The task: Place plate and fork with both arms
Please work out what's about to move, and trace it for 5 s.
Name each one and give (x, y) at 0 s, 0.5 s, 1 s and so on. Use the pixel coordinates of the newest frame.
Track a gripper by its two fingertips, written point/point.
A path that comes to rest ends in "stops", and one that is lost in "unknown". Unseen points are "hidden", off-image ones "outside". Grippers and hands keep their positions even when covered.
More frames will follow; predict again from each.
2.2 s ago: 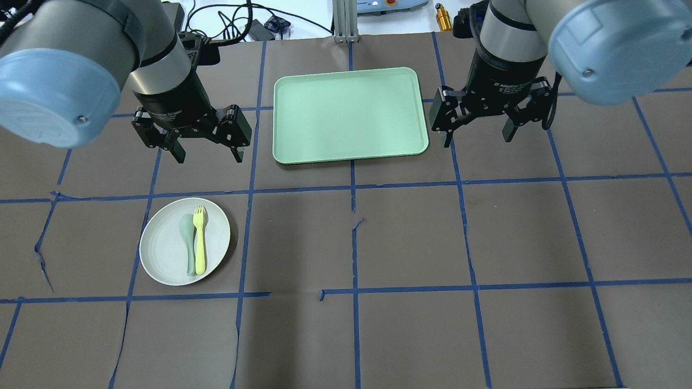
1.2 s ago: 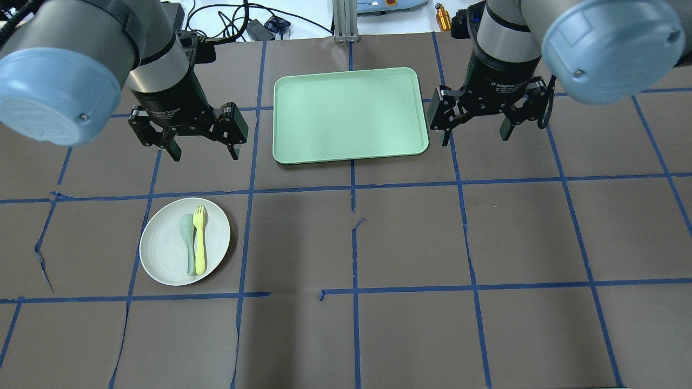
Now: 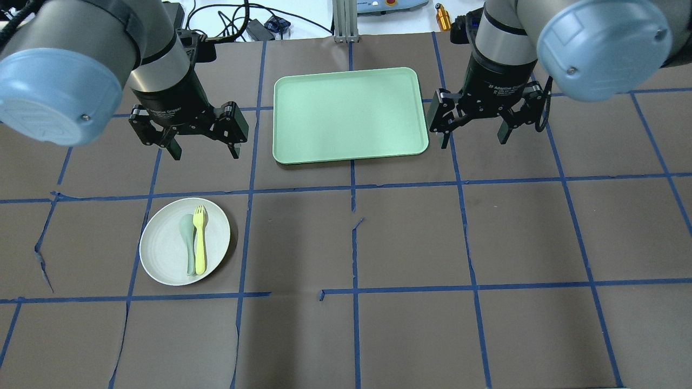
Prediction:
white round plate: (185, 241) (185, 241) (185, 241) (185, 241) (185, 241) (185, 241) (185, 241) (185, 241) (185, 241) (180, 250) (187, 223)
pale green spoon: (188, 242) (188, 242) (188, 242) (188, 242) (188, 242) (188, 242) (188, 242) (188, 242) (188, 242) (184, 250) (189, 226)
robot's left gripper: (182, 156)/(235, 154) (183, 158)/(236, 156) (181, 155)/(235, 153) (171, 151)/(223, 148) (134, 156)/(184, 150) (109, 187)/(152, 173) (116, 225)/(153, 213) (121, 247)/(154, 241) (130, 252)/(155, 250) (139, 253)/(143, 253) (142, 239)/(144, 238)

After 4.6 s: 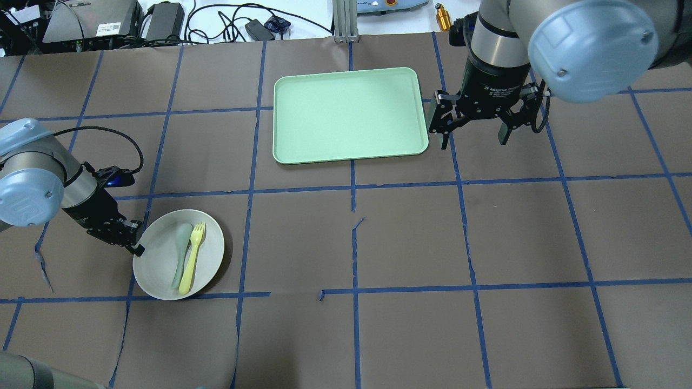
white round plate: (178, 254) (190, 213) (208, 170) (280, 118) (327, 102) (344, 106) (352, 113) stops
yellow plastic fork: (192, 258) (203, 216) (218, 173) (287, 123) (332, 107) (349, 110) (354, 117) stops
pale green spoon: (182, 254) (191, 217) (206, 178) (276, 127) (322, 111) (339, 114) (345, 120) stops
robot's left gripper: (139, 252)/(141, 252) (145, 229)/(146, 229) (163, 182)/(165, 182) (239, 128)/(241, 128) (294, 113)/(295, 112) (306, 118)/(307, 118) (313, 122)/(314, 121) (273, 104)/(297, 98) (208, 110)/(246, 106) (197, 115)/(236, 112) (195, 116)/(236, 114)
robot's right gripper: (445, 143)/(499, 140) (448, 140)/(502, 136) (455, 139)/(509, 134) (459, 139)/(513, 133) (459, 141)/(514, 135) (458, 141)/(513, 136) (457, 137)/(512, 131) (434, 110)/(483, 105) (385, 90)/(424, 86) (364, 96)/(388, 94) (356, 106)/(377, 105)

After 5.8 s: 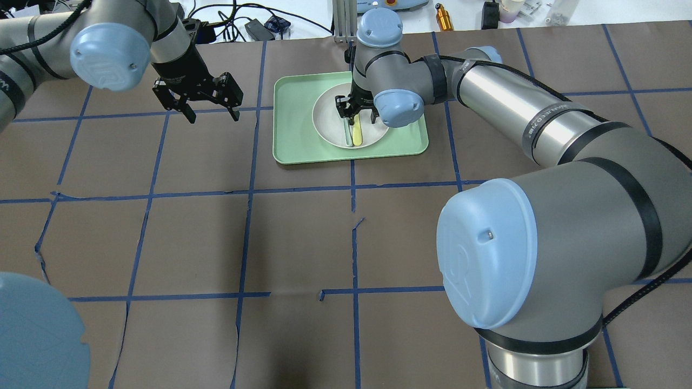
yellow plastic fork: (356, 119) (358, 119) (362, 117) (371, 104) (388, 88) (397, 94) (405, 102) (412, 109) stops
robot's left gripper: (196, 121)/(236, 118) (196, 122)/(236, 120) (195, 121)/(235, 118) (193, 120)/(234, 117) (194, 121)/(234, 119) (198, 128)/(237, 126) (198, 130)/(238, 128) (197, 125)/(238, 122) (199, 124)/(243, 116) (187, 137)/(236, 128) (175, 143)/(226, 136)
robot's right gripper: (353, 120)/(373, 119) (356, 123)/(370, 122) (361, 120)/(365, 120) (362, 105)/(367, 106) (396, 88)/(402, 88) (406, 103)/(411, 103) (403, 106)/(412, 106) (395, 93)/(433, 93) (414, 105)/(459, 103) (444, 144)/(498, 140) (445, 146)/(501, 142)

